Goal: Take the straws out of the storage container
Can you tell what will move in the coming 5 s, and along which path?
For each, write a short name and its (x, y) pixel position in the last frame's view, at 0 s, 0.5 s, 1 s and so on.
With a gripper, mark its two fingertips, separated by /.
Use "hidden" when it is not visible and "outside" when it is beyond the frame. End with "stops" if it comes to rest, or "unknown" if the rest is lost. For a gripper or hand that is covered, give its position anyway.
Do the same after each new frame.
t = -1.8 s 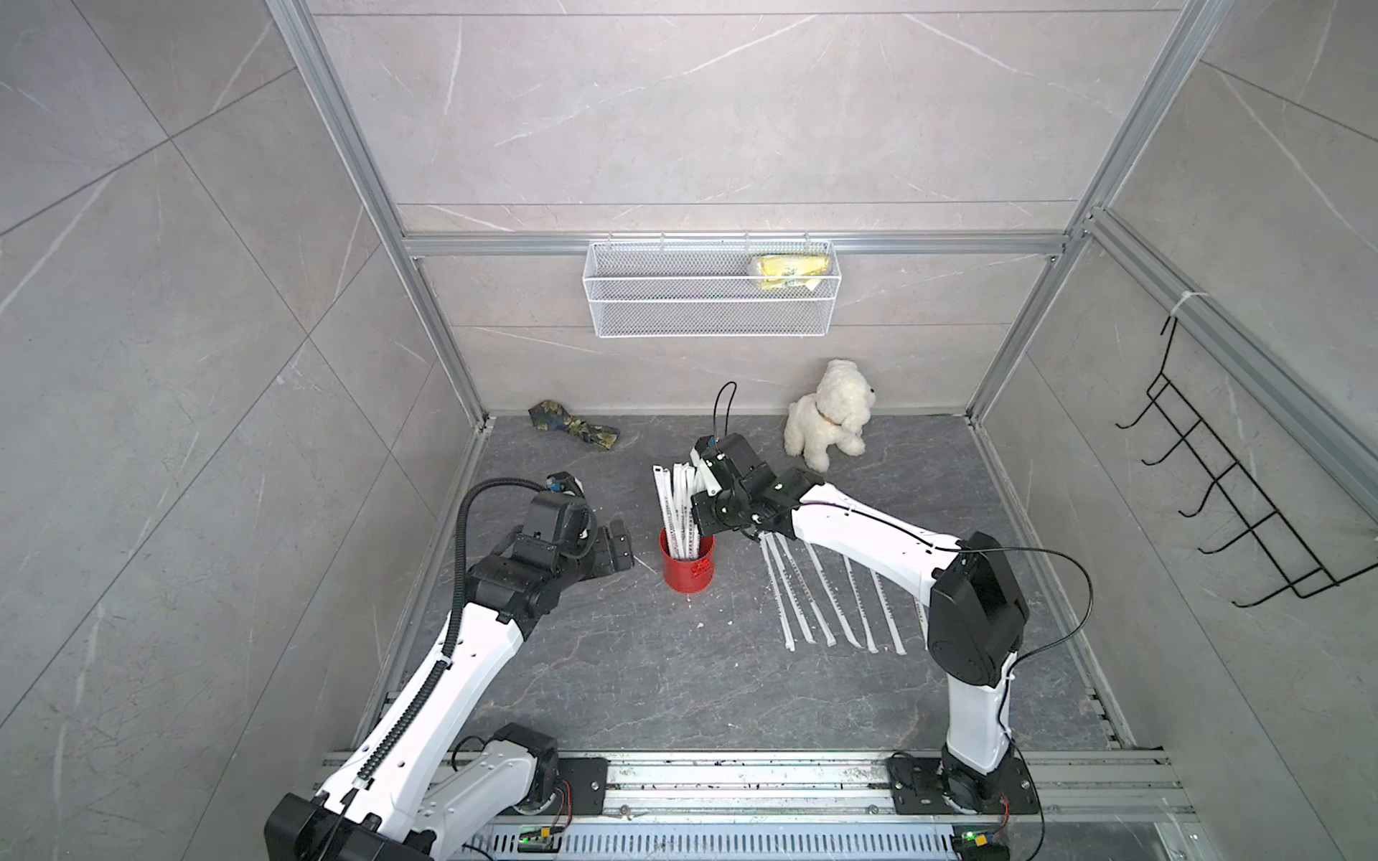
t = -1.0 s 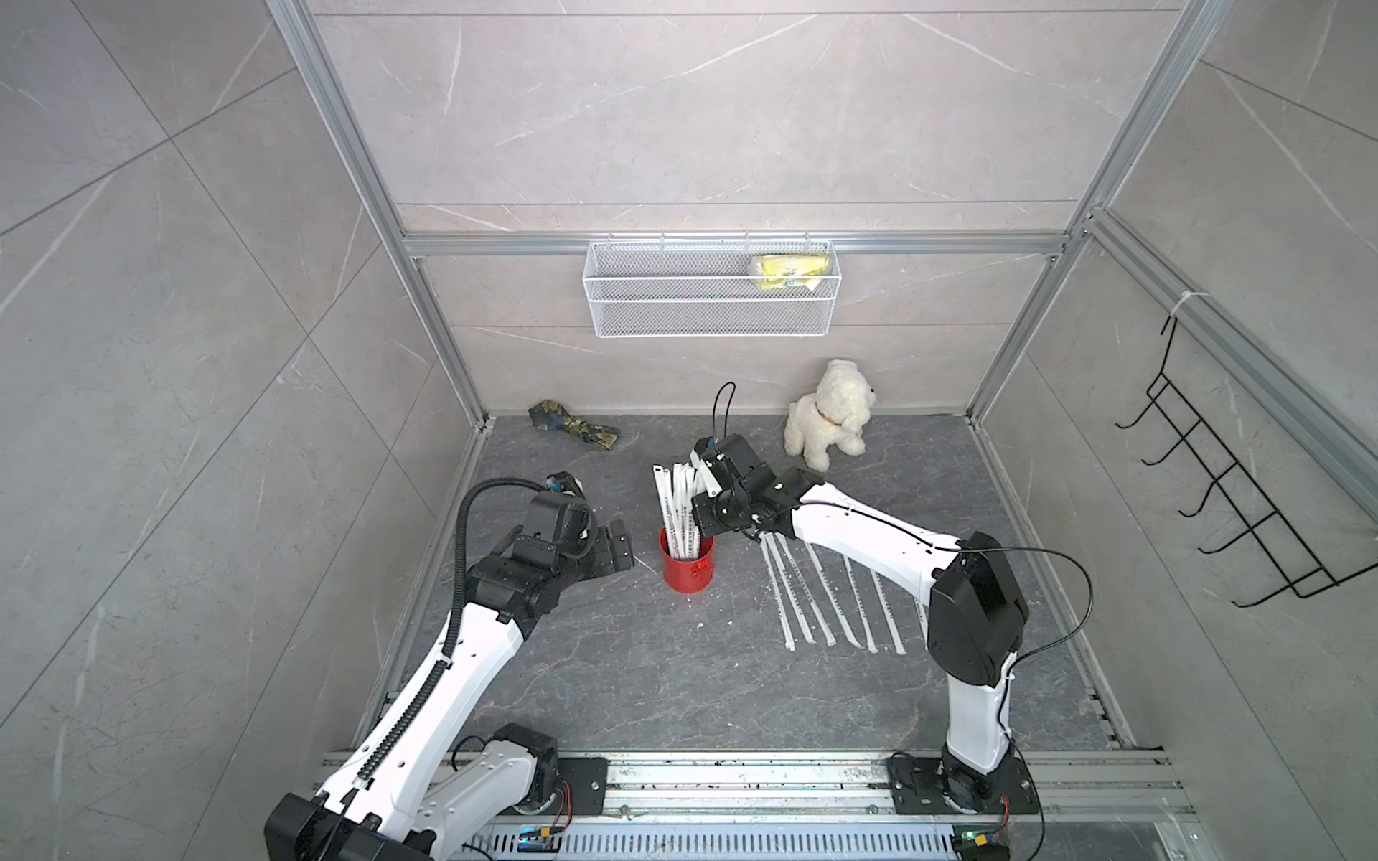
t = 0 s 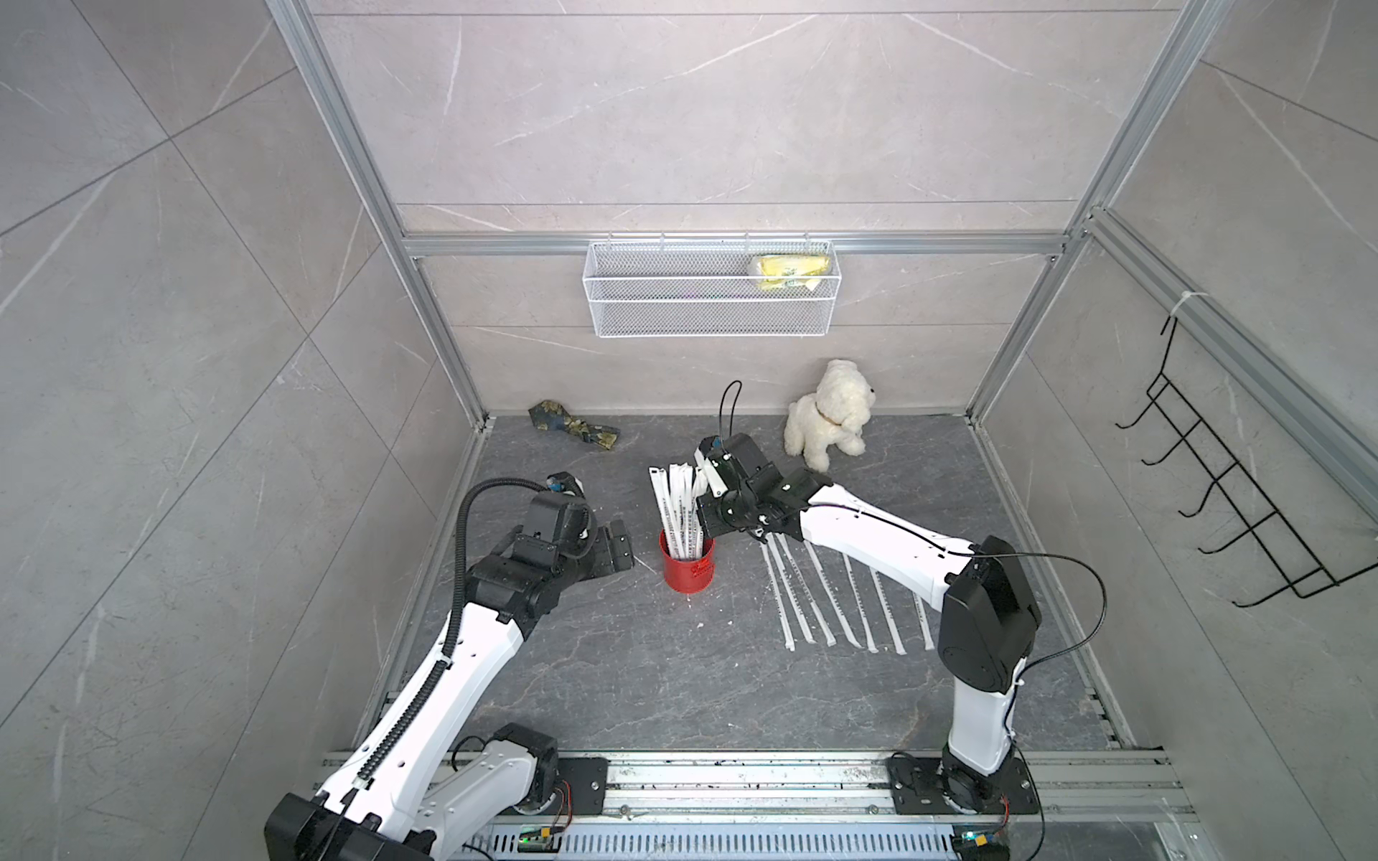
white paper-wrapped straw: (693, 519) (696, 516) (700, 513) (708, 491) (729, 475) (751, 493) (767, 552) (778, 578) (760, 590) stops
robot's right gripper: (701, 514)/(705, 513) (704, 511)/(708, 510) (710, 500)/(714, 498) (713, 474)/(717, 473) (732, 449)/(735, 447) (750, 465)/(754, 464) (763, 523)/(766, 522) (775, 540)/(778, 538) (754, 555)/(757, 554) (751, 564)/(755, 563) (751, 568)/(755, 568)

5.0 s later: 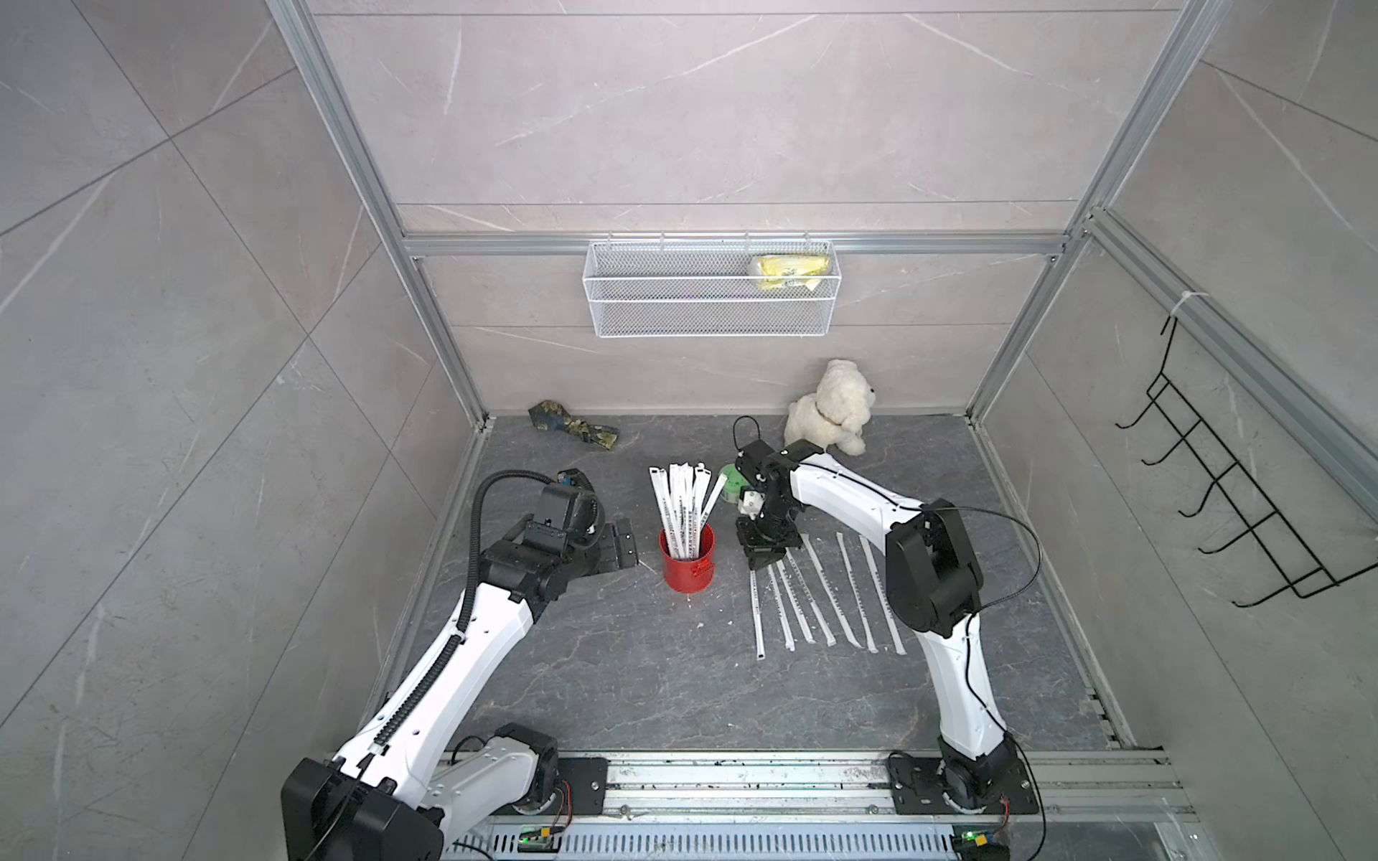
robot's left gripper: (576, 548)/(631, 538) (577, 549)/(632, 538) (578, 550)/(633, 539) (602, 544)/(649, 535) (627, 518)/(658, 511) (649, 515)/(656, 513) (659, 516)/(667, 514) (661, 516)/(670, 514) (665, 516)/(670, 516) (668, 513)/(672, 512) (657, 496)/(662, 495)
robot's right gripper: (751, 568)/(755, 568) (749, 566)/(755, 566) (747, 568)/(756, 568) (746, 543)/(760, 543) (742, 557)/(767, 554) (741, 556)/(788, 546) stops

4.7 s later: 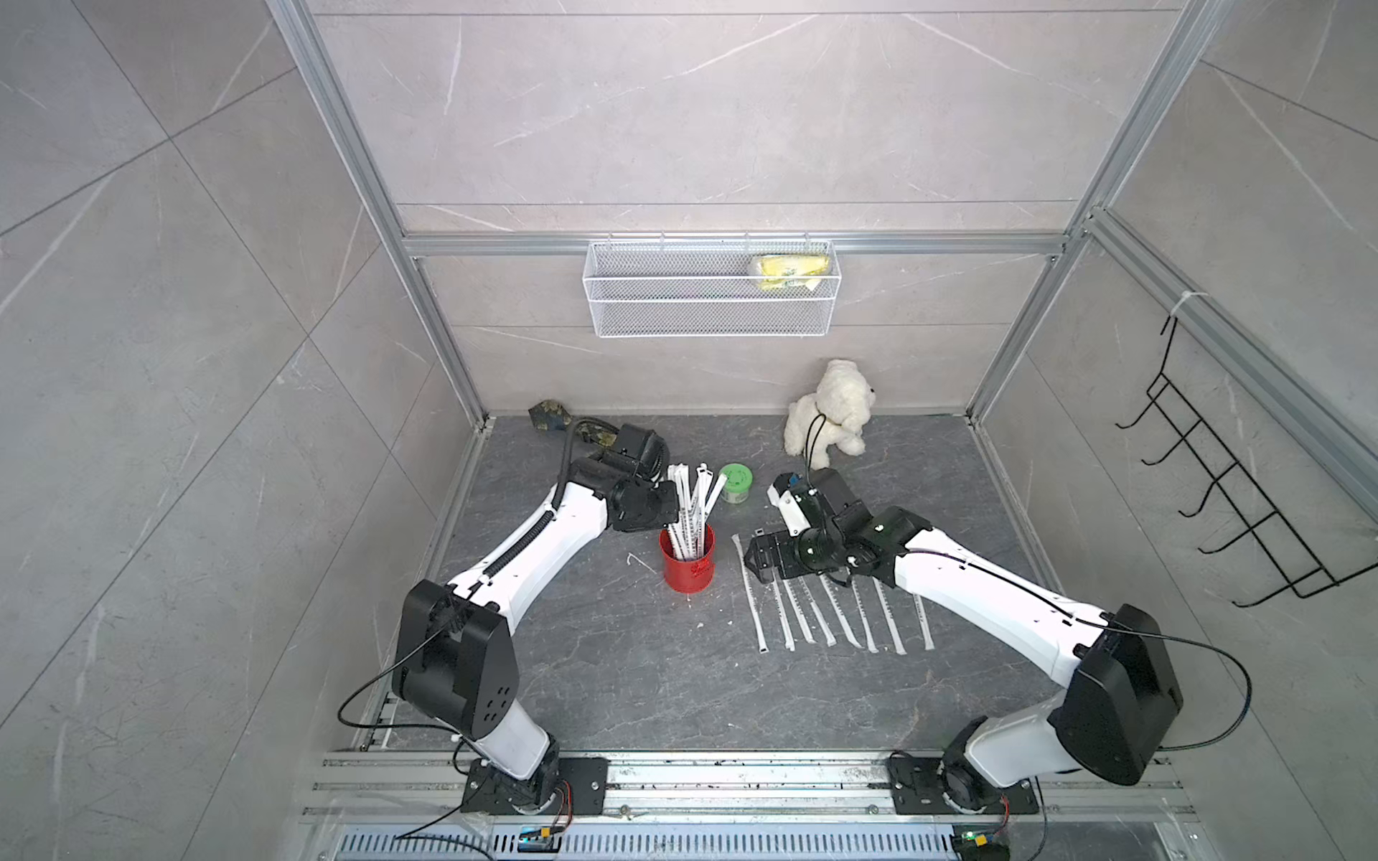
white paper-wrapped straw: (670, 521) (649, 501) (617, 487) (608, 521) (613, 548) (628, 559) stops
robot's left gripper: (666, 515)/(670, 515) (650, 482)/(654, 482) (609, 463)/(614, 463) (597, 496)/(600, 496) (614, 522)/(616, 522) (629, 532)/(632, 532) (632, 536)/(636, 536) (633, 546)/(637, 546) (630, 547)/(641, 547) (620, 508)/(634, 506) (623, 525)/(637, 522)

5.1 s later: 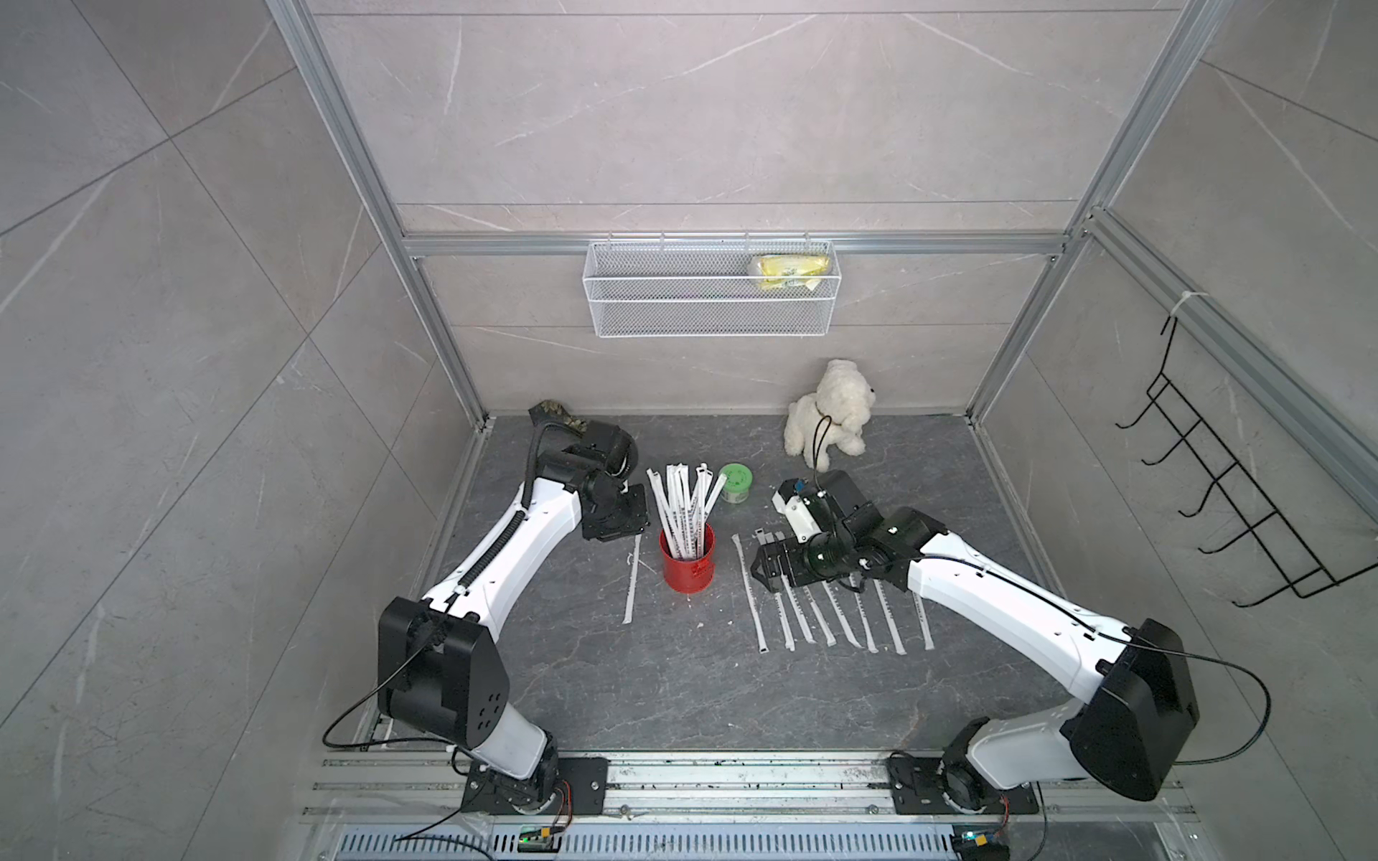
robot's left gripper: (631, 529)/(644, 526) (646, 516)/(658, 513) (651, 513)/(662, 511) (657, 512)/(667, 509) (663, 509)/(672, 507) (666, 511)/(676, 508) (663, 509)/(672, 507) (664, 515)/(673, 513) (667, 511)/(676, 510) (671, 509)/(672, 508) (663, 512)/(664, 512)

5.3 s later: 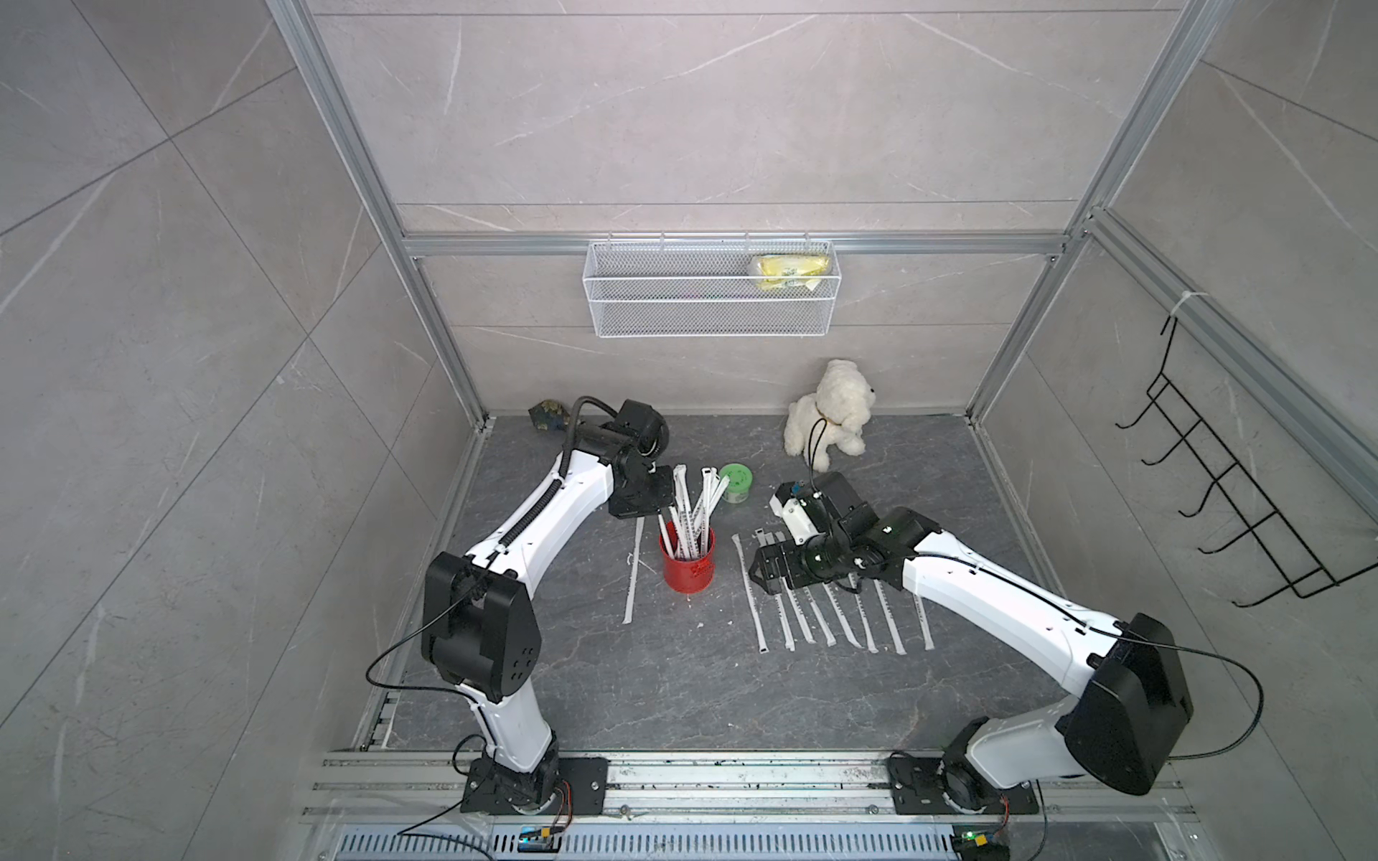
white paper-wrapped straw: (670, 521) (660, 501) (623, 477) (596, 516) (599, 546) (606, 559) (614, 566) stops
robot's left gripper: (660, 508)/(661, 508) (656, 474)/(657, 474) (618, 446)/(618, 446) (596, 484)/(596, 484) (602, 513)/(602, 513) (607, 527)/(607, 527) (616, 539)/(616, 539) stops

